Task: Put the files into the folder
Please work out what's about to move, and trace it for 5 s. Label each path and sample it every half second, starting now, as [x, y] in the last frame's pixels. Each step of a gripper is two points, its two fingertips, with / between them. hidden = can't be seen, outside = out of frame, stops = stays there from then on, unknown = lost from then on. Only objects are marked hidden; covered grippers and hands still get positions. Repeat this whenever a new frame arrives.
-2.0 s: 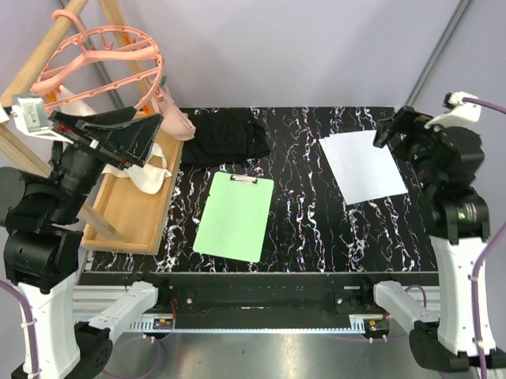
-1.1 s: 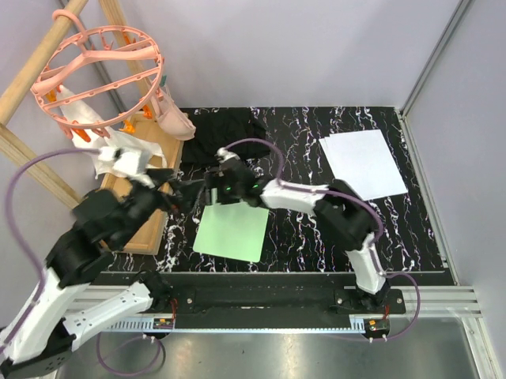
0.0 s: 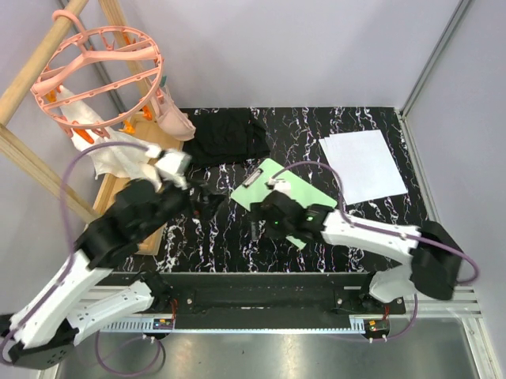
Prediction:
green clipboard: [284, 203] [284, 203] [282, 204] [277, 203] [267, 221] stops
white printed sheet: [365, 166] [365, 166] [365, 166] [365, 166] [365, 166] [365, 166] [365, 166] [364, 166] [358, 167] [357, 166] [355, 164]
stack of white papers: [363, 167] [363, 167] [363, 167] [363, 167] [363, 167] [363, 167] [363, 167] [362, 167] [356, 167] stops
robot's left gripper: [200, 182]/[227, 194] [252, 174]/[271, 186] [242, 164]/[260, 176] [243, 176]/[250, 179] [218, 206]/[234, 210] [263, 163]/[282, 166] [344, 166]/[352, 167] [347, 169]/[355, 170] [342, 174]/[349, 174] [339, 177]/[344, 176] [339, 177]/[343, 175]
robot's right gripper: [252, 231]/[277, 228] [299, 211]/[324, 217] [307, 198]/[332, 206] [307, 200]/[331, 208] [298, 206]/[321, 213] [348, 166]/[368, 182] [391, 167]/[406, 187] [388, 160]/[403, 177] [371, 174]/[387, 191] [372, 178]/[387, 195] [365, 174]/[378, 192]

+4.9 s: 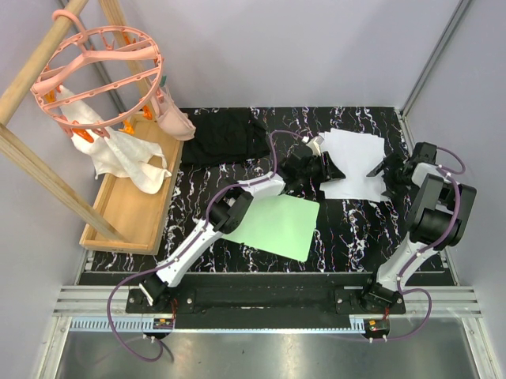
white printed sheet: [355, 165] [353, 162] [353, 161] [353, 157] [350, 154] [325, 175] [318, 189] [304, 208] [287, 224] stops
robot's left gripper: [339, 177]/[344, 176] [339, 177]/[343, 176] [338, 177]/[343, 176] [339, 177]/[344, 176] [322, 148]/[337, 150] [242, 184]/[262, 186] [226, 209]/[246, 211] [199, 199]/[221, 198] [181, 198]/[206, 195] [212, 198]/[235, 200] [225, 198]/[244, 202]
robot's right gripper: [368, 176]/[382, 193] [362, 168]/[372, 185] [363, 161]/[374, 176] [367, 158]/[370, 163] [368, 146]/[368, 146] [330, 167]/[330, 167] [328, 170]/[328, 170] [277, 203]/[277, 203] [282, 252]/[296, 234] [288, 230]/[313, 237] [305, 224]/[327, 237]

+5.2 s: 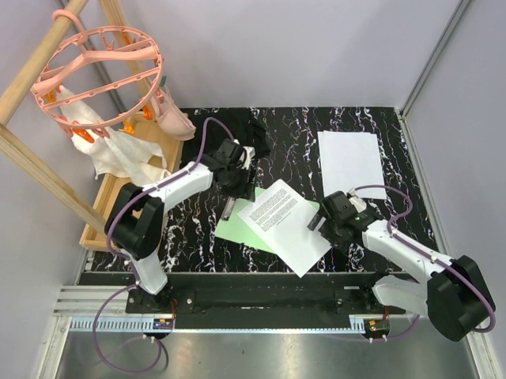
green clipboard: [267, 222] [268, 226] [270, 231] stops
robot's left gripper: [240, 197]/[254, 199] [256, 204]/[268, 204] [249, 221]/[262, 221] [233, 209]/[254, 210] [220, 221]/[236, 221] [223, 225]/[234, 226] [220, 231]/[233, 232] [226, 230]/[232, 230] stops
robot's right gripper: [311, 228]/[331, 243] [319, 223]/[337, 239] [312, 209]/[333, 222] [310, 192]/[335, 198] [261, 196]/[279, 197] [264, 213]/[282, 215] [265, 216]/[284, 217] [264, 213]/[287, 214] [254, 189]/[277, 185] [247, 195]/[265, 189] [242, 198]/[258, 193]

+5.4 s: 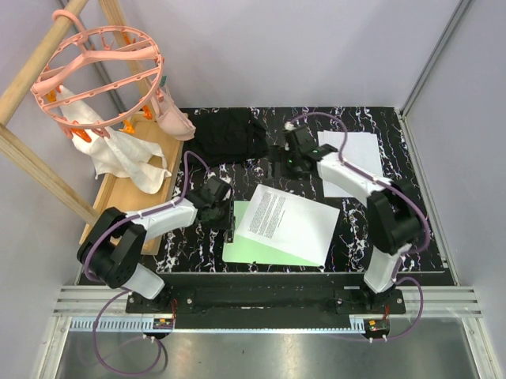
green clipboard: [273, 233] [273, 233] [273, 233] [281, 245] [281, 247] [281, 247] [277, 243] [268, 232] [265, 228] stops
white printed sheet: [288, 224] [286, 224] [286, 224] [293, 222] [292, 223] [292, 223] [287, 220] [276, 206] [272, 201] [272, 202] [275, 208]
robot's left gripper: [227, 227]/[234, 227] [242, 203]/[253, 204] [257, 215]/[266, 216] [266, 230]/[275, 231] [259, 223]/[272, 226] [232, 234]/[244, 236] [230, 233]/[232, 233] [219, 221]/[220, 220] [219, 211]/[226, 210] [251, 242]/[257, 242] [257, 249]/[263, 248]
robot's right gripper: [268, 178]/[292, 179] [312, 215]/[335, 226] [316, 217]/[337, 229] [322, 201]/[335, 209] [321, 202]/[339, 210] [284, 240]/[301, 241] [275, 248]/[288, 251] [255, 229]/[269, 230] [258, 179]/[281, 179] [259, 171]/[279, 168] [257, 181]/[277, 177]

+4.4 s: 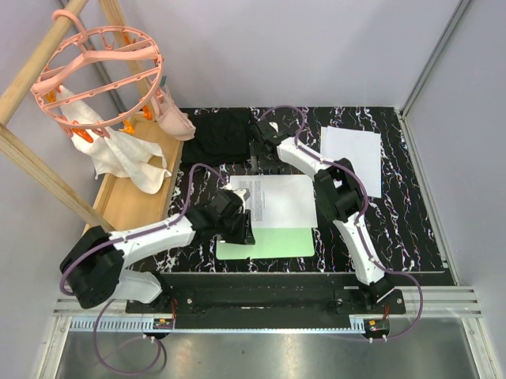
white printed sheet: [272, 201] [275, 207] [278, 218] [276, 223] [274, 225] stops
robot's left gripper: [248, 241]/[254, 241] [257, 248]/[263, 248] [259, 248]/[265, 248] [262, 249]/[270, 249] [262, 256]/[271, 256] [233, 225]/[249, 223] [210, 224]/[224, 224] [214, 225]/[225, 225] [214, 224]/[228, 224] [217, 225]/[228, 225] [220, 225]/[226, 225]
robot's right gripper: [259, 170]/[279, 168] [258, 178]/[277, 175] [258, 192]/[278, 190] [256, 189]/[277, 187] [256, 195]/[277, 195] [256, 193]/[279, 192] [300, 201]/[325, 206] [302, 213]/[326, 219] [301, 214]/[324, 219] stops

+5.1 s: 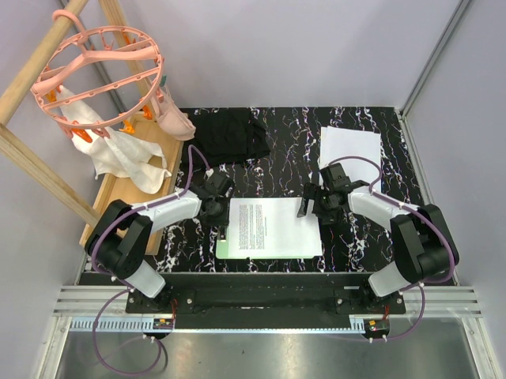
green clipboard: [265, 228] [265, 229] [269, 228] [271, 225] [274, 222] stops
white printed sheet: [274, 227] [273, 227] [274, 225] [272, 223] [273, 221] [280, 221] [281, 221] [281, 223] [282, 223] [283, 223] [287, 220]
robot's left gripper: [220, 225]/[226, 225] [221, 225]/[227, 225] [224, 225]/[229, 224] [224, 225]/[230, 224] [227, 223]/[233, 222] stops
robot's right gripper: [299, 215]/[322, 222] [295, 213]/[317, 219] [295, 212]/[316, 218] [299, 216]/[321, 223] [279, 200]/[302, 203] [293, 206]/[320, 206] [296, 200]/[323, 199] [256, 214]/[273, 215] [257, 217]/[273, 218] [245, 213]/[259, 214] [253, 209]/[274, 209]

